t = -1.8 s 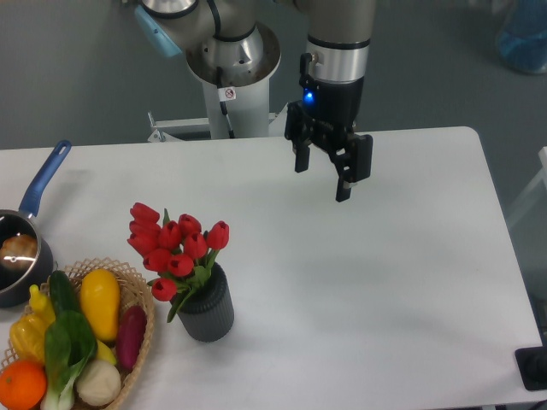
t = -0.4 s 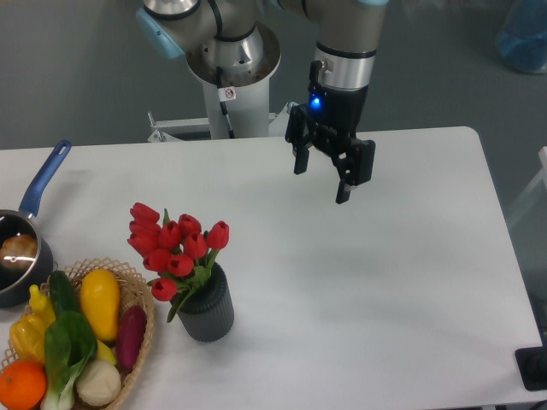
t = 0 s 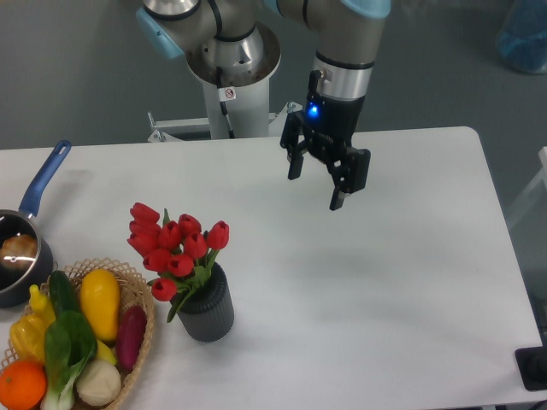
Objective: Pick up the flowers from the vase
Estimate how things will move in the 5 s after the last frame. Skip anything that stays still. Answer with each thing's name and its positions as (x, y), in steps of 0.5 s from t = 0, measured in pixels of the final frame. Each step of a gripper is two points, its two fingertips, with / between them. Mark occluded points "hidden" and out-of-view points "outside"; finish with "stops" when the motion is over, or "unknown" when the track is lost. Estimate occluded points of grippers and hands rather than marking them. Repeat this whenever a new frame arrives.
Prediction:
gripper: (334, 206)/(295, 178) (317, 225)/(274, 196) (289, 241)/(249, 208) (260, 253)/(222, 216) (247, 265)/(212, 226) (228, 281)/(195, 238) (218, 285)/(186, 242) (211, 289)/(180, 245) (207, 289)/(176, 244) (205, 288)/(178, 248) (208, 289)/(181, 248)

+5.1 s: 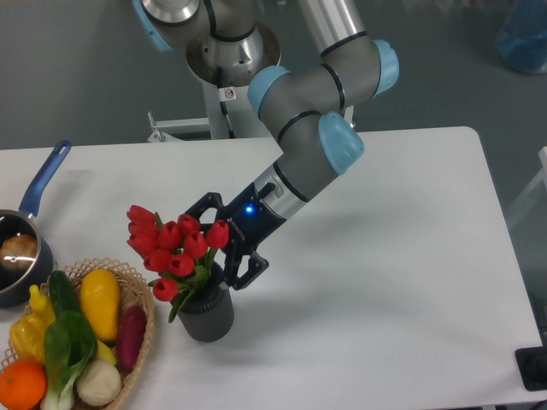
red tulip bouquet: (180, 257) (176, 254) (176, 253) (175, 253) (175, 254) (174, 254) (170, 256) stops
dark grey ribbed vase: (204, 302) (203, 296) (202, 298) (200, 299) (200, 299) (200, 299) (200, 298) (200, 297) stops
gripper: (206, 290)/(179, 249) (209, 286)/(182, 244) (204, 286)/(178, 243) (205, 285)/(178, 242) (198, 282)/(178, 250) (194, 279)/(179, 254) (192, 278)/(177, 254) (189, 276)/(175, 255) (190, 276)/(177, 255) (189, 271)/(179, 255) (190, 269)/(179, 253)

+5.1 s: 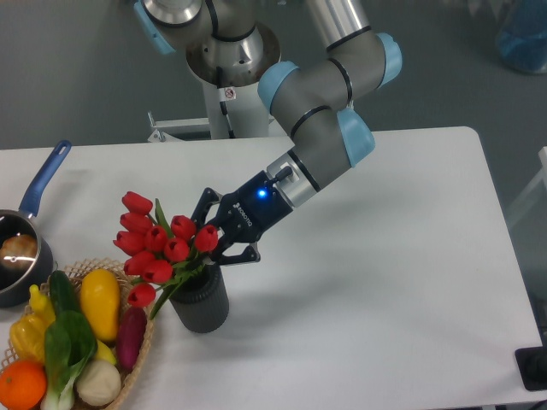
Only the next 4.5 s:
red tulip bouquet: (166, 256) (171, 249) (179, 238) (185, 225) (187, 210) (193, 193) (203, 173) (214, 161) (226, 155) (234, 150)
gripper: (189, 269)/(179, 252) (194, 262)/(183, 245) (198, 252)/(187, 236) (203, 239)/(194, 226) (204, 227)/(194, 214) (203, 212)/(193, 198) (217, 199)/(205, 186) (225, 183)/(213, 169) (238, 179)/(225, 165) (250, 179)/(237, 165)

